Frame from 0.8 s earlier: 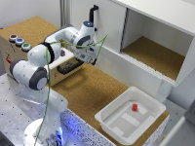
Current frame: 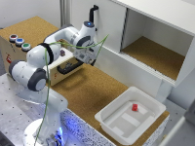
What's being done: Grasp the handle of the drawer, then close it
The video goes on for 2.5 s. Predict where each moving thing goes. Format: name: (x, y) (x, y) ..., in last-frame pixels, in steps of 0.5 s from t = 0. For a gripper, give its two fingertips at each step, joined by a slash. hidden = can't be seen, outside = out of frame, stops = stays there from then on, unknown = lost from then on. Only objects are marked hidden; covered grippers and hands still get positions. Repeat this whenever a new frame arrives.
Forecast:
wooden drawer with black handle: (60, 64) (60, 64) (60, 64) (58, 63) (56, 62) (54, 61)
gripper: (90, 60)/(80, 55) (87, 62)/(77, 56) (85, 66)/(77, 59) (84, 68)/(80, 65) (78, 66)/(78, 66) (72, 62)/(72, 62)

